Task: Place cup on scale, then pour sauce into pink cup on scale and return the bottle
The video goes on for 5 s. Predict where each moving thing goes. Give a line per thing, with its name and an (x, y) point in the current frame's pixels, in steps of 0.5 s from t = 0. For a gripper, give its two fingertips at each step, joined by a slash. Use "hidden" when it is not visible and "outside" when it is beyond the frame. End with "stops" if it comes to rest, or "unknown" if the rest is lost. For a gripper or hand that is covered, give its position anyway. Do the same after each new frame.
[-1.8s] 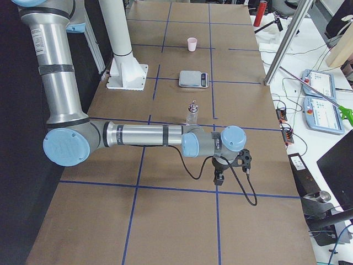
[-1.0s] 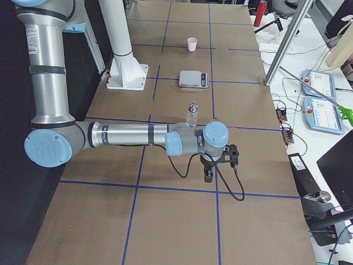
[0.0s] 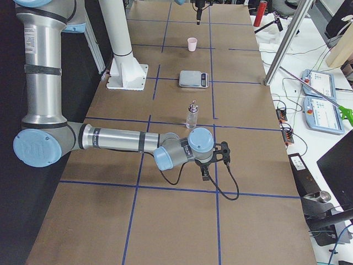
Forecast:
pink cup: (192, 44) (192, 44) (193, 45) (195, 49) (198, 53) (199, 57) (197, 63) (194, 68) (193, 71) stops
robot's left gripper: (200, 21)/(199, 25) (197, 31)/(196, 35) (194, 38)/(192, 42) (193, 43)/(192, 45) (200, 43)/(200, 43) (198, 56)/(199, 56) (193, 66)/(193, 66) (193, 67)/(193, 67) (193, 68)/(193, 69) (193, 67)/(193, 68) (195, 52)/(196, 55)
robot's right gripper: (204, 157)/(206, 176) (203, 155)/(206, 173) (203, 154)/(206, 171) (203, 154)/(206, 172) (202, 152)/(205, 170) (201, 151)/(204, 169) (201, 151)/(203, 169) (200, 153)/(202, 171) (200, 153)/(202, 171) (200, 153)/(202, 171) (200, 139)/(203, 157)

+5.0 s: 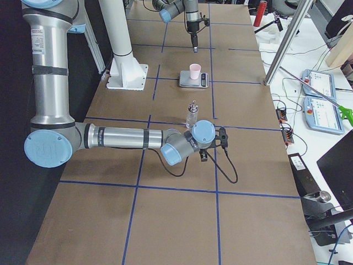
robot's left gripper: (196, 51)/(197, 53) (199, 46)/(200, 47) (200, 45)/(201, 47) (201, 44)/(202, 46) (203, 42)/(204, 44) (206, 40)/(207, 43) stops
robot's right gripper: (201, 137)/(203, 155) (188, 113)/(189, 129) (175, 102)/(176, 118) (171, 109)/(173, 121) (174, 113)/(174, 125) (179, 112)/(179, 124) (182, 111)/(182, 122) (187, 113)/(186, 125) (191, 114)/(190, 125) (192, 113)/(191, 125) (194, 115)/(194, 126)

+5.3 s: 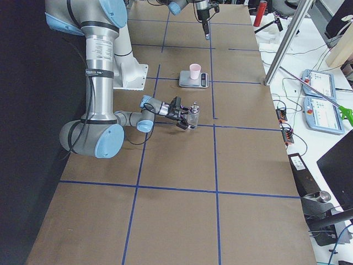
clear glass sauce bottle with metal spout: (194, 116) (194, 116) (197, 111) (202, 102) (205, 92) (205, 85) (204, 80) (201, 78) (200, 78) (202, 76) (203, 74)
robot's left gripper: (208, 38)/(209, 41) (207, 38)/(208, 40) (207, 37)/(208, 40) (206, 36)/(207, 38) (207, 33)/(207, 36) (211, 25)/(210, 28) (213, 17)/(211, 21) stops
robot's right gripper: (195, 116)/(194, 127) (197, 116)/(196, 127) (201, 115)/(201, 122) (206, 103)/(207, 110) (210, 93)/(211, 99) (211, 87)/(213, 89) (209, 84)/(211, 83) (204, 84)/(207, 79) (203, 84)/(206, 77) (205, 81)/(207, 73) (206, 78)/(208, 69)

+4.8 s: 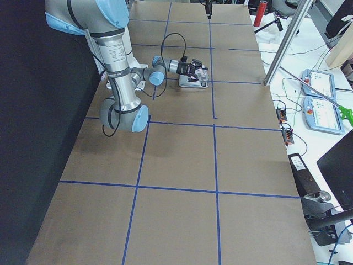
clear glass sauce bottle with metal spout: (202, 75) (203, 73) (203, 72) (203, 71) (201, 71) (199, 71) (198, 70) (197, 73) (196, 81) (195, 91) (194, 99)
robot's right gripper: (206, 79)/(208, 71) (206, 77)/(209, 68) (207, 77)/(209, 67) (206, 75)/(208, 66) (206, 75)/(208, 66) (205, 78)/(207, 70) (203, 78)/(206, 74) (201, 77)/(204, 78) (201, 84)/(203, 89) (199, 95)/(200, 101) (199, 105)/(198, 112)

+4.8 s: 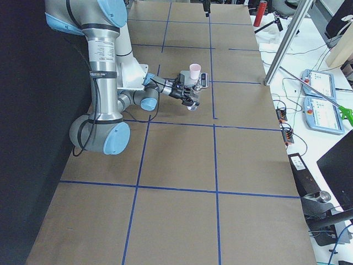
clear glass sauce bottle with metal spout: (195, 96) (194, 103) (193, 110) (192, 110) (190, 110) (189, 110) stops
robot's right gripper: (199, 100)/(199, 107) (198, 110)/(197, 117) (197, 113)/(197, 121) (196, 112)/(196, 119) (194, 111)/(194, 118) (190, 108)/(190, 118) (183, 109)/(183, 120) (179, 108)/(179, 120) (172, 120)/(173, 132) (172, 131)/(173, 145) (185, 137)/(184, 152)

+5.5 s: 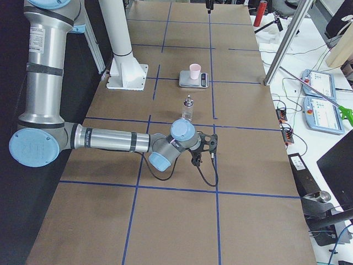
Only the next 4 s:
robot's left gripper: (212, 12)/(209, 15) (212, 9)/(209, 12) (208, 7)/(205, 10) outside outside outside outside outside outside
robot's right gripper: (202, 143)/(200, 160) (199, 154)/(198, 172) (201, 159)/(202, 177) (204, 153)/(206, 171) stops

